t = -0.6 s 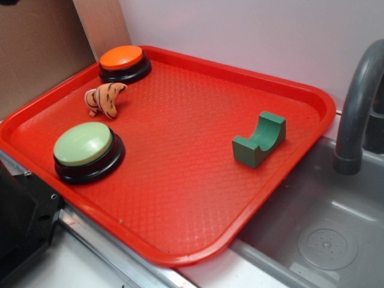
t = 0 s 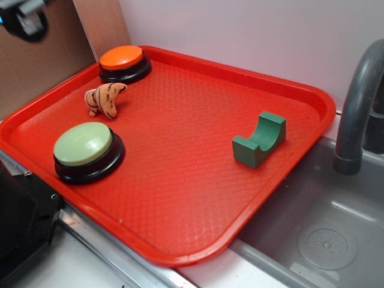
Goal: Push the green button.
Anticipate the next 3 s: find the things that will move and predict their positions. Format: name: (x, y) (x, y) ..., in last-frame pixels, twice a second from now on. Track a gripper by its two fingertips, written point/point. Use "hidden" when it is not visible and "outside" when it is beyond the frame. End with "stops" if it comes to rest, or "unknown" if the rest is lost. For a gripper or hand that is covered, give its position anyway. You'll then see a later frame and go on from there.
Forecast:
robot's right gripper: (7, 20)/(36, 31) (54, 105)/(79, 124) (68, 126)/(90, 149) (83, 128)/(104, 151) (72, 110)/(95, 133) (68, 95)/(93, 117) (67, 86)/(93, 107)

